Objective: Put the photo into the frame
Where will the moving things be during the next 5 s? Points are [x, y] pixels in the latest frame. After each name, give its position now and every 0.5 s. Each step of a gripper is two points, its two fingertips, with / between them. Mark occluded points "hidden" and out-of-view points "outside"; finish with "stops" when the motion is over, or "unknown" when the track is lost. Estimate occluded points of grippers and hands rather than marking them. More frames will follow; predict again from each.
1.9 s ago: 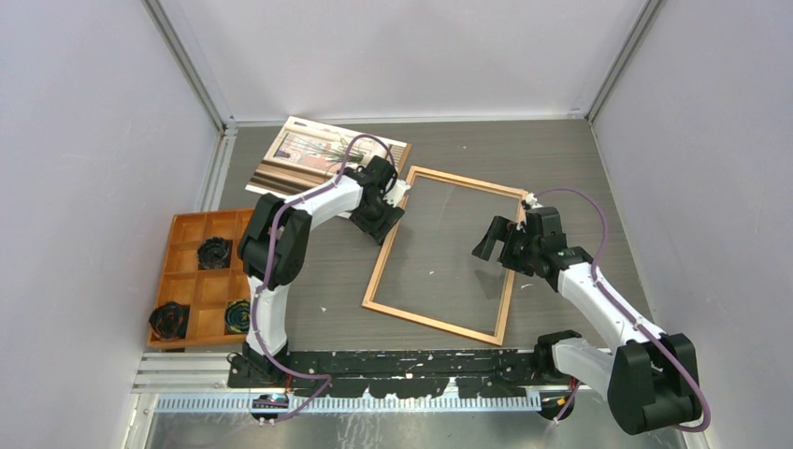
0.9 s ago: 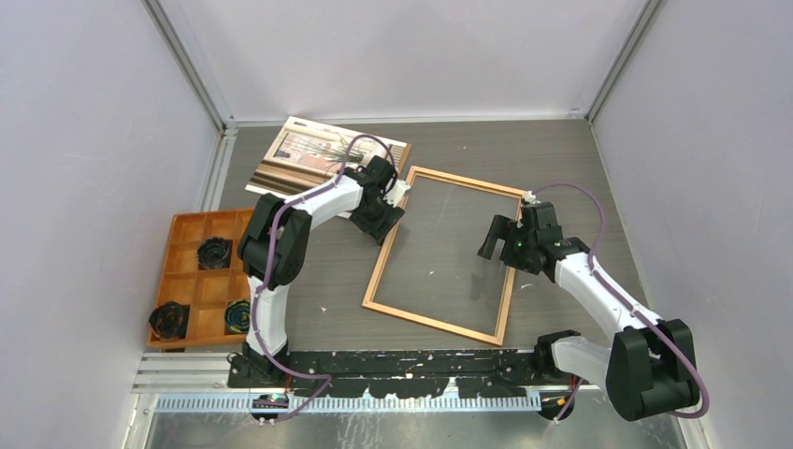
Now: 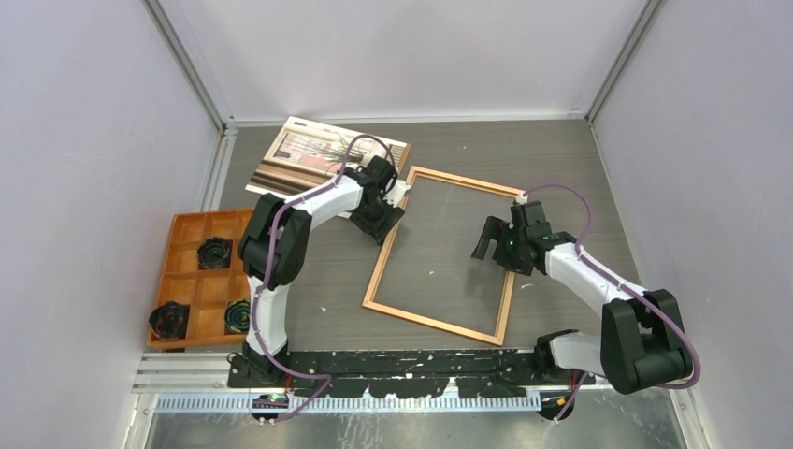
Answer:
robot's left gripper: [367, 232]/[382, 243] [367, 232]/[382, 243] [370, 235]/[385, 246] [357, 188]/[374, 197] [275, 161]/[294, 164] [285, 178]/[303, 183] [289, 185]/[306, 191] [288, 188]/[306, 195] stops
robot's right gripper: [475, 255]/[506, 267] [484, 232]/[515, 246] [496, 213]/[522, 229] [455, 170]/[482, 184] [361, 192]/[389, 198] [367, 171]/[396, 177] [392, 148]/[419, 155] [386, 136]/[410, 143] [386, 135]/[410, 142] [389, 132]/[413, 140] [383, 135]/[403, 142]

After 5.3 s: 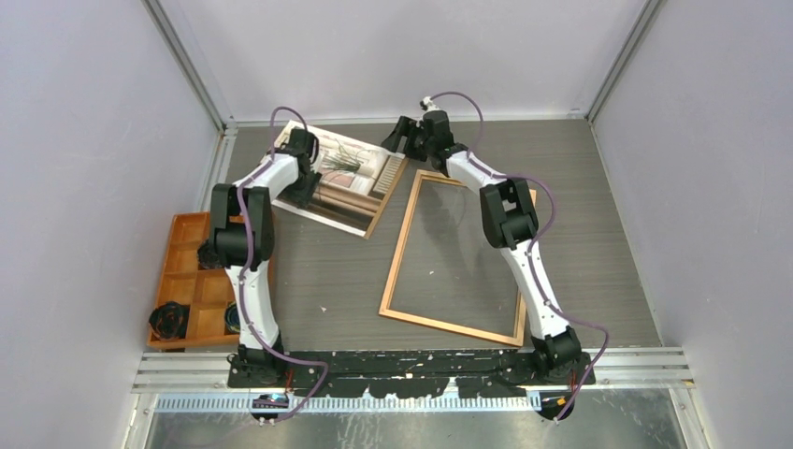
wooden picture frame: [463, 252] [465, 256] [470, 262] [471, 263] [471, 263] [472, 263] [475, 262] [481, 259] stops
plant photo with white back: [328, 175] [329, 185] [332, 190] [332, 193] [332, 197] stops
brown backing board: [330, 176] [331, 186] [333, 192] [333, 194] [333, 198] stops
robot's left gripper: [282, 199]/[299, 206] [274, 205]/[292, 213] [273, 206]/[290, 214] [273, 206]/[289, 214] [276, 200]/[292, 208] [284, 194]/[302, 202] [248, 190]/[267, 198] [234, 200]/[252, 210] [243, 202]/[261, 211] [247, 200]/[264, 210] [256, 199]/[272, 209]
robot's right gripper: [380, 148]/[400, 153] [380, 167]/[398, 171] [373, 174]/[393, 178] [372, 177]/[392, 180] [369, 186]/[390, 188] [368, 200]/[393, 201] [369, 210]/[395, 211] [387, 203]/[413, 206] [380, 199]/[404, 201] [378, 203]/[399, 206] [373, 202]/[392, 206]

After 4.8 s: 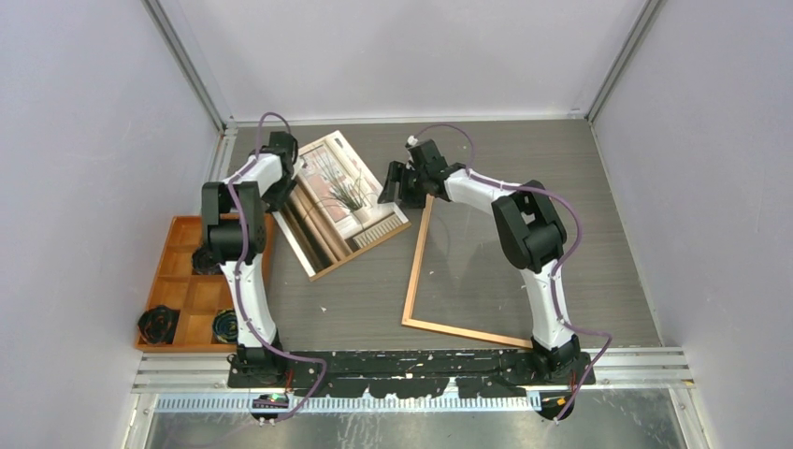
robot's left gripper: [252, 199]/[268, 210] [257, 198]/[273, 209] [265, 197]/[282, 208] [272, 204]/[287, 216] [271, 203]/[286, 215] [271, 203]/[286, 215] [271, 203]/[286, 215] [271, 202]/[286, 215] [271, 202]/[286, 215] [263, 190]/[283, 202] [269, 188]/[290, 197]
robot's right gripper: [378, 202]/[398, 207] [370, 205]/[390, 209] [381, 206]/[404, 210] [394, 217]/[415, 221] [394, 216]/[415, 221] [393, 217]/[414, 222] [385, 208]/[403, 216] [381, 193]/[392, 205] [381, 187]/[388, 197] [384, 186]/[386, 187] [464, 134]/[464, 134]

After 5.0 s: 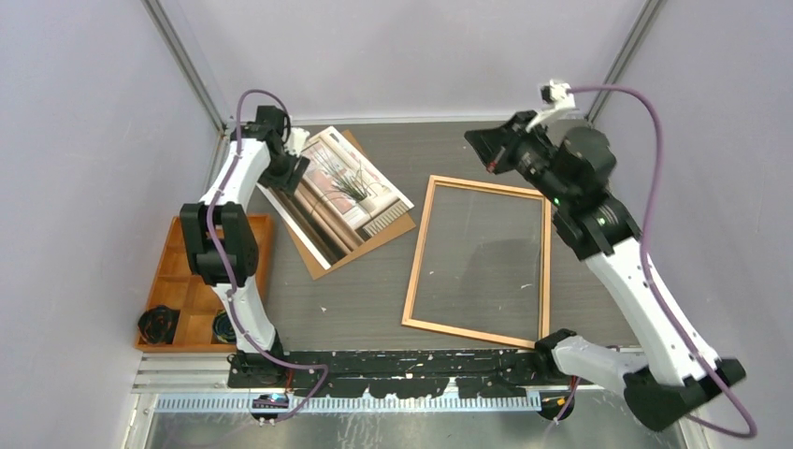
plant photo with white back: [333, 196] [333, 196] [333, 196] [332, 194] [328, 193] [324, 191] [322, 190] [322, 189] [326, 190] [434, 167] [494, 185]
robot's left gripper: [268, 187]/[290, 196] [272, 194]/[291, 204] [273, 204]/[290, 215] [275, 203]/[290, 216] [275, 202]/[289, 216] [276, 202]/[289, 216] [277, 202]/[289, 216] [277, 202]/[289, 216] [264, 187]/[291, 207] [245, 163]/[280, 173] [270, 186]/[302, 199]
robot's right gripper: [463, 133]/[464, 133] [380, 217]/[410, 221] [382, 203]/[410, 212] [389, 203]/[415, 213] [388, 192]/[408, 204] [383, 182]/[396, 193] [372, 170]/[385, 180] [376, 181]/[379, 183] [379, 179]/[379, 179] [468, 131]/[468, 131] [454, 190]/[454, 190]

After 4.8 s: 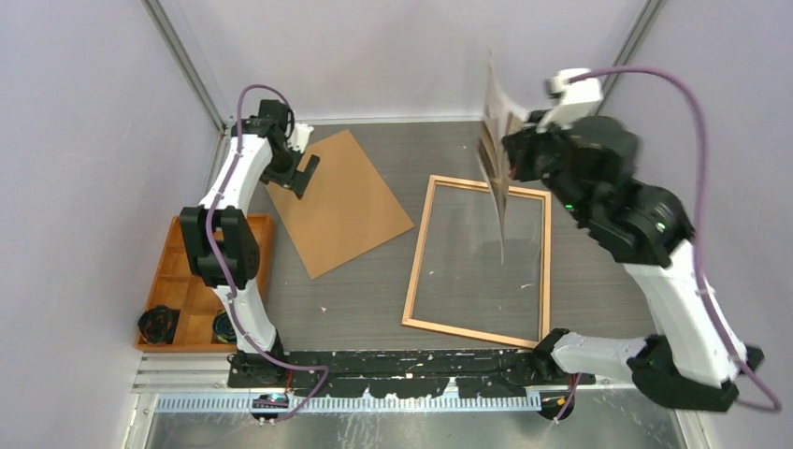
plant photo with white back: [498, 154] [490, 223] [484, 259] stops
robot's left gripper: [268, 184]/[300, 196] [269, 188]/[302, 201] [270, 189]/[302, 202] [270, 190]/[302, 202] [270, 189]/[302, 202] [270, 189]/[302, 202] [270, 189]/[302, 202] [270, 192]/[302, 205] [270, 191]/[302, 205] [259, 194]/[289, 210] [249, 205]/[275, 224]
robot's right gripper: [499, 139]/[499, 139] [435, 255]/[436, 254] [431, 295]/[431, 294] [436, 298]/[436, 297] [444, 294]/[444, 294] [447, 287]/[447, 287] [446, 299]/[452, 278] [440, 312]/[453, 276] [431, 290]/[457, 261] [399, 182]/[433, 183] [381, 178]/[410, 184]

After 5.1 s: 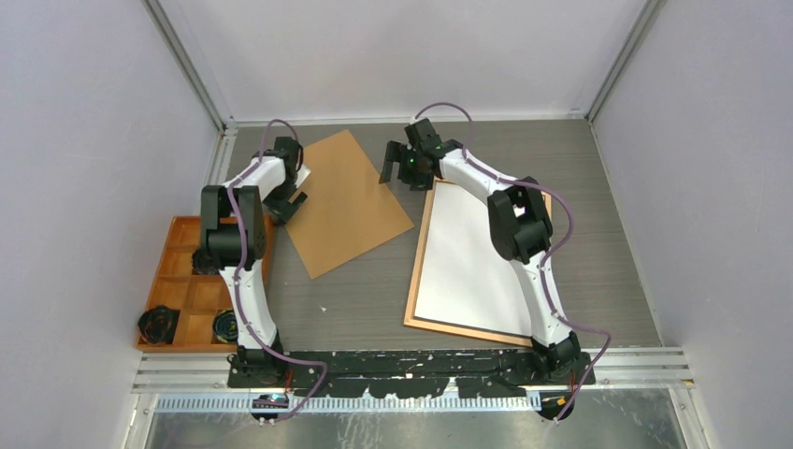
brown backing board: [336, 202] [336, 203] [336, 203] [336, 203] [334, 196] [338, 196] [366, 182] [413, 159] [461, 135] [520, 160] [551, 182]
robot's left gripper: [249, 204]/[275, 223] [252, 204]/[279, 222] [254, 204]/[280, 222] [255, 205]/[281, 222] [259, 208]/[285, 224] [275, 210]/[301, 225] [281, 211]/[306, 226] [283, 213]/[310, 227] [319, 189]/[347, 204] [394, 228]/[416, 241] [411, 232]/[428, 240]
robot's right gripper: [381, 182]/[410, 188] [371, 190]/[398, 197] [368, 192]/[394, 204] [373, 178]/[392, 199] [365, 157]/[370, 180] [356, 179]/[365, 198] [368, 192]/[375, 197] [383, 198]/[383, 198] [468, 156]/[469, 156] [550, 206]/[550, 206] [556, 218]/[556, 218]

